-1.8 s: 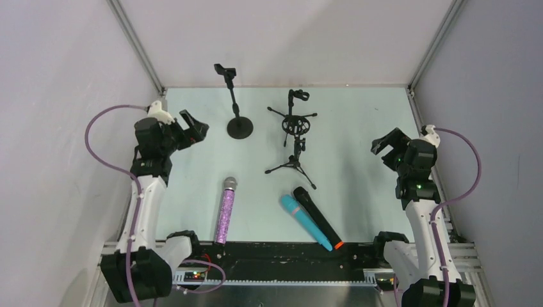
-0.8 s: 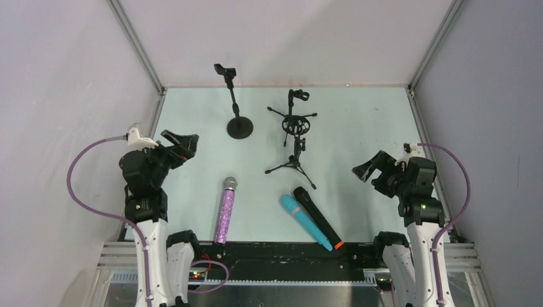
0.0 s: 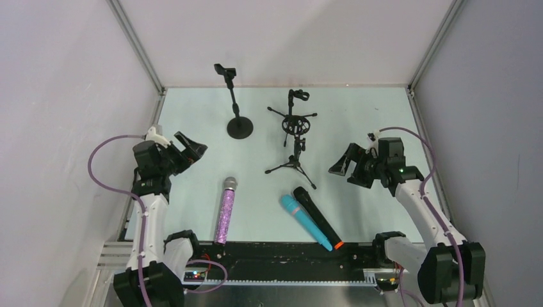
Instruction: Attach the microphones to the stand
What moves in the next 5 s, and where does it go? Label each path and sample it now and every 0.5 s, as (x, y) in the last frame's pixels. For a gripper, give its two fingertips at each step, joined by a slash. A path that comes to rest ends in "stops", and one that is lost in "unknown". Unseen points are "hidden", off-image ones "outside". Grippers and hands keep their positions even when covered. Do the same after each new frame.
blue microphone: (306, 222) (306, 222) (306, 222) (306, 222) (306, 222) (305, 223) (296, 223) (278, 223) (268, 221) (259, 218) (249, 216)
black microphone with orange end: (317, 217) (317, 217) (317, 217) (317, 217) (317, 217) (317, 217) (318, 216) (320, 213) (339, 192) (354, 180) (356, 182)
robot's left gripper: (189, 159)/(205, 146) (198, 160)/(213, 149) (215, 146)/(234, 140) (187, 90)/(210, 82) (194, 107)/(215, 98) stops
robot's right gripper: (330, 170)/(347, 179) (313, 171)/(334, 174) (306, 193)/(329, 187) (305, 195)/(328, 188) (309, 188)/(333, 184) (307, 206)/(328, 200) (309, 211)/(321, 207) (310, 206)/(319, 203) (331, 176)/(341, 177) (355, 172)/(364, 176) (355, 172)/(366, 175)

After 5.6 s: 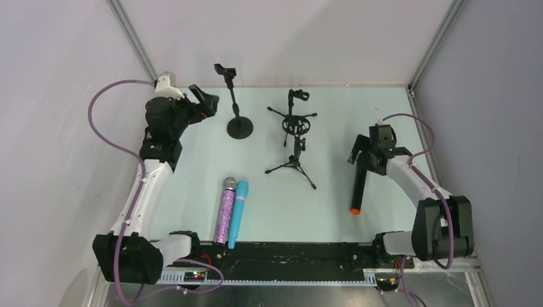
purple glitter microphone: (225, 210) (225, 210) (225, 210) (225, 210) (225, 210) (225, 210) (225, 210) (225, 210) (226, 204) (227, 176) (224, 158)
robot's left gripper: (196, 103)/(217, 97) (203, 121)/(223, 114) (212, 165)/(231, 156) (207, 184)/(231, 181) (214, 189)/(235, 188) (217, 194)/(235, 194) (219, 197)/(235, 198) (225, 198)/(235, 199) (225, 195)/(235, 197) (226, 157)/(237, 158) (223, 140)/(234, 143)
robot's right gripper: (351, 160)/(371, 168) (342, 159)/(363, 166) (333, 169)/(353, 174) (331, 177)/(351, 181) (330, 177)/(351, 182) (330, 178)/(350, 183) (328, 177)/(348, 182) (328, 177)/(348, 181) (327, 176)/(347, 181) (326, 176)/(346, 180) (326, 169)/(345, 172)

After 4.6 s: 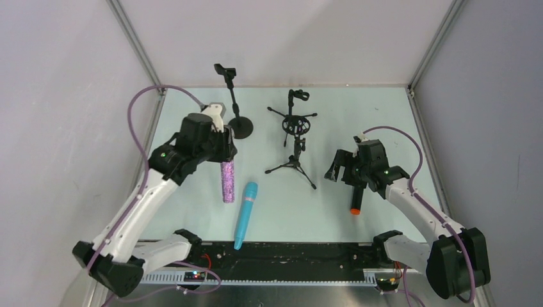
purple glitter microphone: (227, 165) (222, 155) (234, 164) (246, 173) (253, 177) (255, 180) (256, 183) (256, 184) (257, 185) (263, 180) (291, 163)
robot's left gripper: (225, 149)/(236, 150) (222, 138)/(232, 141) (228, 143)/(236, 150) (246, 155)/(251, 159) (254, 159)/(258, 162) (255, 162)/(258, 165) (255, 166)/(258, 168) (255, 166)/(258, 168) (254, 164)/(260, 168) (253, 162)/(261, 166) (254, 166)/(264, 168)
robot's right gripper: (326, 175)/(345, 180) (325, 166)/(343, 168) (313, 171)/(326, 165) (295, 187)/(302, 175) (279, 195)/(283, 181) (261, 192)/(263, 178) (250, 190)/(251, 180) (248, 189)/(248, 185) (248, 190)/(248, 186) (254, 182)/(256, 179) (282, 159)/(285, 156)

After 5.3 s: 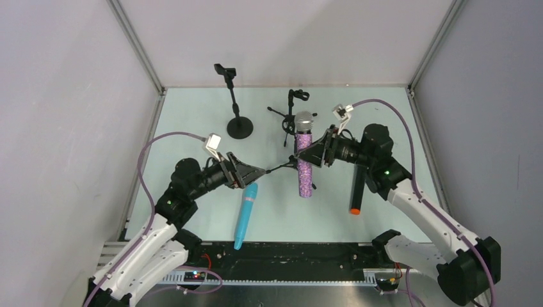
purple glitter microphone: (305, 153) (312, 145) (319, 137) (320, 124) (314, 108) (306, 95) (301, 90) stops
robot's left gripper: (253, 169)/(265, 170) (242, 168)/(261, 170) (222, 154)/(246, 157) (212, 149)/(238, 155) (220, 138)/(245, 145) (228, 120)/(252, 128) (228, 122)/(253, 128) (233, 131)/(256, 134) (234, 135)/(257, 137) stops
robot's right gripper: (296, 154)/(300, 150) (313, 145)/(318, 142) (315, 140)/(321, 136) (310, 124)/(316, 121) (304, 105)/(312, 102) (297, 94)/(305, 91) (291, 89)/(299, 84) (291, 87)/(299, 82) (290, 88)/(299, 83) stops

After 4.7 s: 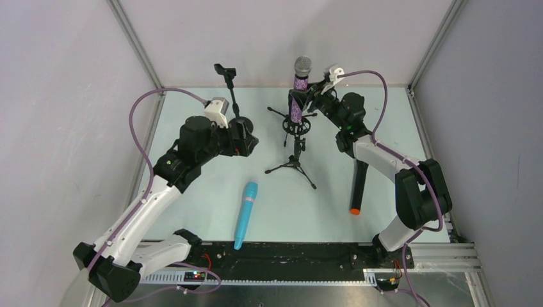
purple glitter microphone: (300, 92) (301, 94) (301, 95) (302, 94) (302, 95) (301, 97) (301, 101) (300, 106) (300, 111) (300, 113) (300, 116)
robot's right gripper: (291, 89)/(299, 84) (293, 91)/(302, 86) (294, 91)/(302, 86) (295, 91)/(303, 86) (295, 93)/(303, 87) (294, 93)/(302, 87) (293, 97)/(300, 92) (293, 104)/(300, 98) (292, 111)/(300, 106) (293, 114)/(300, 109) (292, 115)/(300, 110)

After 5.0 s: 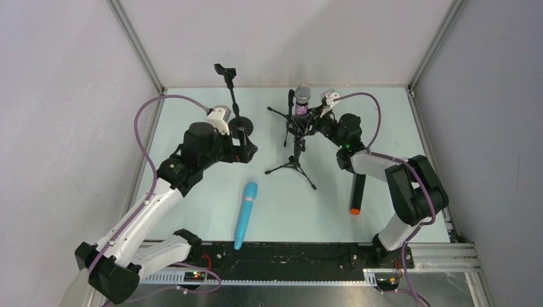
purple glitter microphone: (300, 115) (301, 118) (302, 121) (304, 121) (304, 121) (305, 121) (303, 121) (298, 121) (293, 121) stops
robot's right gripper: (292, 115)/(300, 110) (289, 120)/(300, 112) (289, 123)/(304, 112) (293, 122)/(308, 111) (299, 121)/(317, 111) (306, 126)/(324, 117) (312, 135)/(331, 128) (319, 136)/(340, 131) (313, 135)/(334, 129) (308, 131)/(330, 124) (313, 131)/(336, 124)

